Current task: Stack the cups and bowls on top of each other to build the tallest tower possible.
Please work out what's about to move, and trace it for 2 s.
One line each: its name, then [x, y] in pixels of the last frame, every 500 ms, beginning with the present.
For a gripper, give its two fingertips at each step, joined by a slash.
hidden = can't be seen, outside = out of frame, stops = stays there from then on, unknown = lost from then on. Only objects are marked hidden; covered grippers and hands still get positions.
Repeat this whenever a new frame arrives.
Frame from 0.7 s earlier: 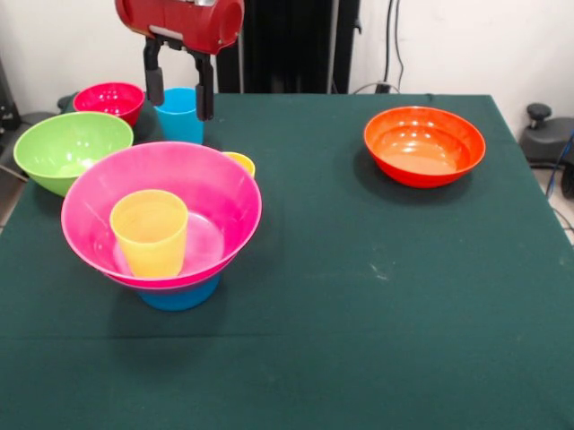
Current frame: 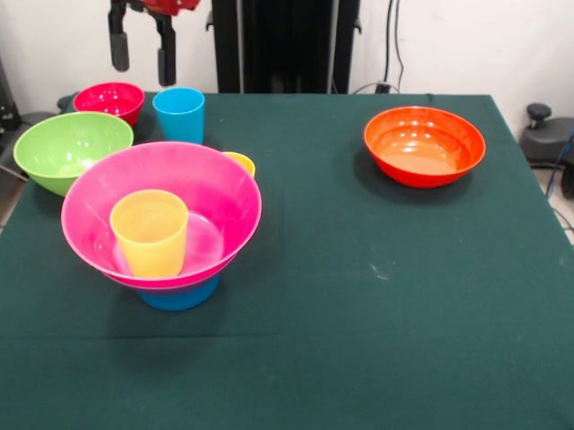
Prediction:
gripper: [162, 87]/[129, 75] [142, 76]/[116, 65] [160, 102]/[134, 91] [175, 91]/[149, 80] [151, 72]/[128, 60]

